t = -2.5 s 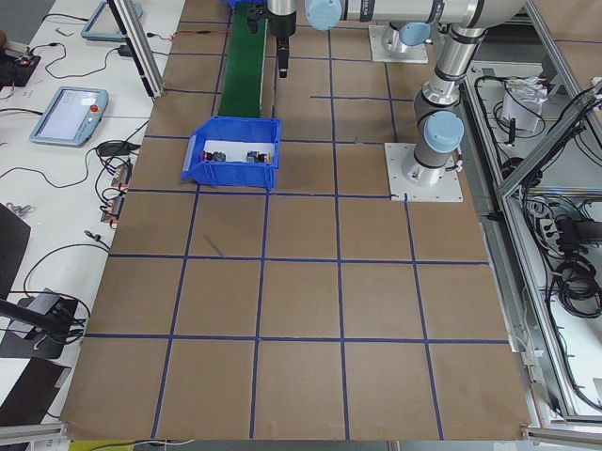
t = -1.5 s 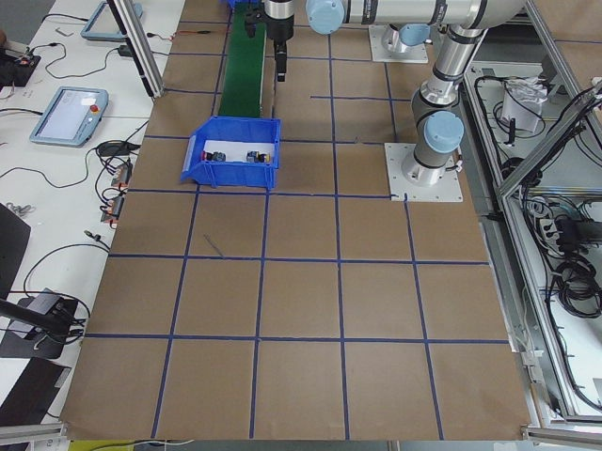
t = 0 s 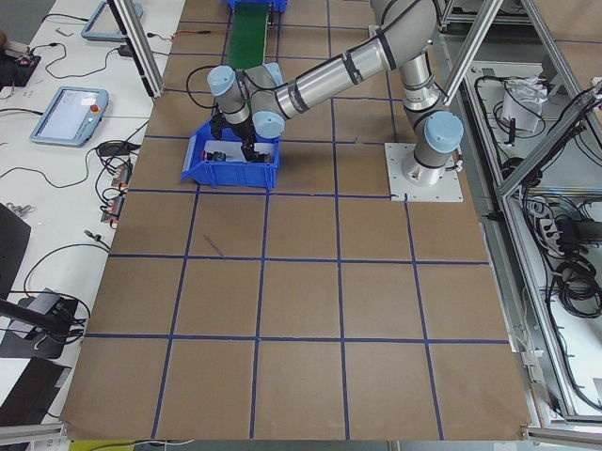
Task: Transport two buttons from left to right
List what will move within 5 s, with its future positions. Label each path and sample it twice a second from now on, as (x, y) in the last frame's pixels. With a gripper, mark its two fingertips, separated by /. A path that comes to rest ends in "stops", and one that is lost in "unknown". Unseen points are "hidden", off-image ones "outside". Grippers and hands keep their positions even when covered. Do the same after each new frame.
yellow push button: (259, 157) (257, 155) (255, 152) (250, 121) (241, 94) (242, 98) (244, 101) (245, 100) hidden hidden hidden
robot's left gripper: (255, 163)/(255, 144) (257, 164)/(258, 149) (254, 158)/(254, 151) (247, 127)/(248, 120) (238, 96)/(238, 89) (241, 102)/(241, 95) (242, 107)/(243, 99) (238, 100)/(241, 82) (227, 115)/(231, 96) (211, 148)/(213, 127) (210, 159)/(213, 139)

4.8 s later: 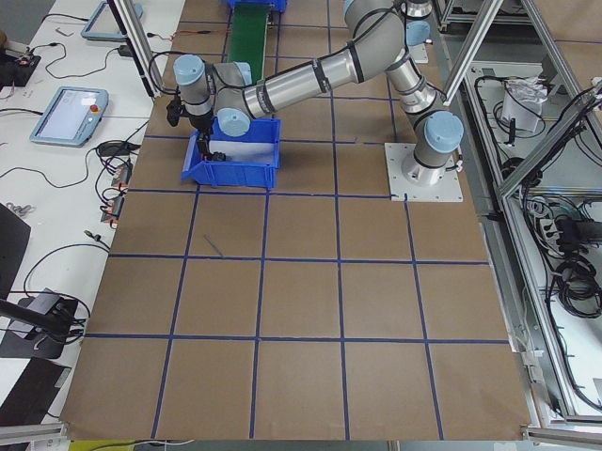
yellow push button: hidden hidden (245, 88) (245, 87) (245, 85) (245, 83) hidden hidden hidden hidden (246, 73)
red push button: (214, 156) (214, 156) (214, 156) (217, 144) (224, 121) (230, 98) (232, 98) (233, 104) stops
robot's left gripper: (208, 156)/(211, 136) (214, 162)/(217, 142) (217, 164)/(219, 148) (215, 156)/(216, 148) (225, 123)/(226, 115) (236, 102)/(237, 94) (236, 106)/(238, 98) (238, 116)/(239, 109) (237, 117)/(239, 107) (251, 84)/(255, 67) (279, 80)/(282, 62)

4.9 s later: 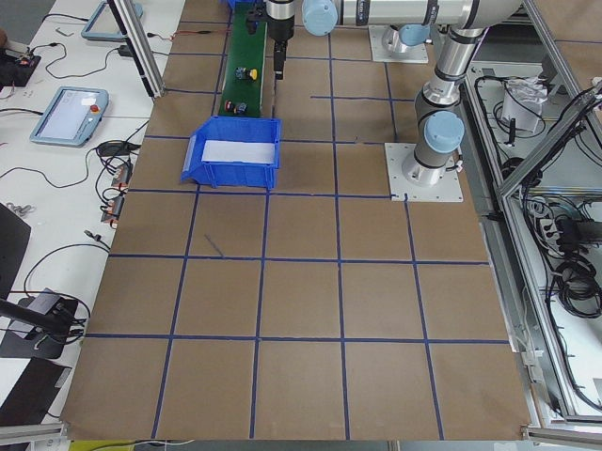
yellow push button: (246, 73) (246, 72) (246, 70) (247, 68) (247, 66) (247, 64) (247, 62) (247, 60) (248, 58) stops
red push button: (235, 107) (236, 105) (236, 103) (236, 101) (236, 98) (236, 96) (237, 95) (237, 93) (238, 91) stops

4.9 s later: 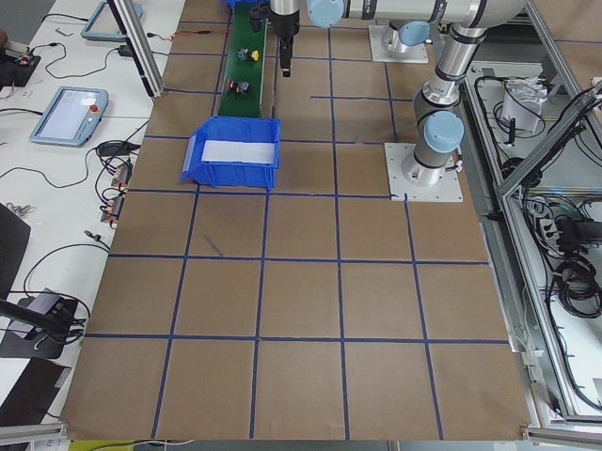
yellow push button: (248, 54) (248, 53) (249, 51) (249, 49) (249, 47) (249, 45) (249, 42) (249, 39) (247, 19) (245, 3) hidden
red push button: (238, 86) (239, 84) (239, 82) (239, 80) (239, 78) (239, 75) (239, 73) (240, 71) (240, 69) stops
robot's right gripper: outside outside outside outside (258, 5)/outside (244, 26)/(247, 13) (245, 46)/(249, 34) (247, 46)/(250, 38) (244, 27)/(245, 23) outside outside

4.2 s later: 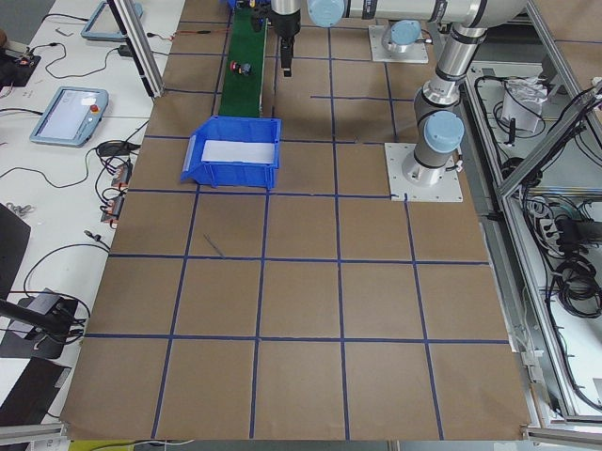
red push button: (241, 68) (241, 66) (241, 64) (241, 62) (242, 60) (242, 58) (242, 56) (242, 54) (243, 52) stops
robot's right gripper: (243, 8)/(244, 4) outside outside outside outside outside outside outside outside (253, 19)/(250, 6) (251, 32)/(251, 19)

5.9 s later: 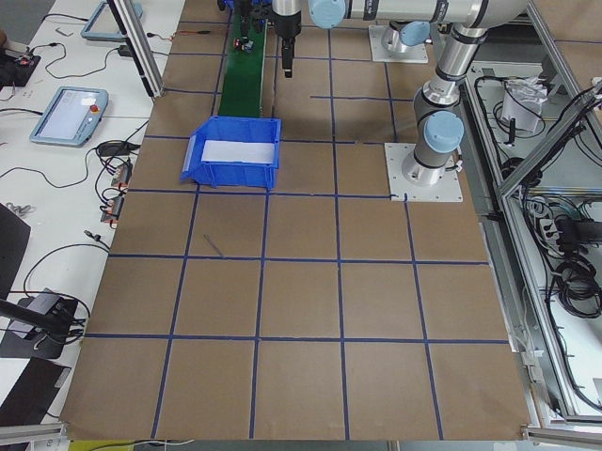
red push button: (244, 44) (242, 40) (241, 35) (240, 31) hidden hidden hidden hidden hidden hidden hidden
robot's right gripper: (247, 44)/(248, 31) (248, 48)/(250, 35) (249, 49)/(250, 41) (245, 38)/(246, 32) (244, 4)/outside outside outside outside outside outside outside

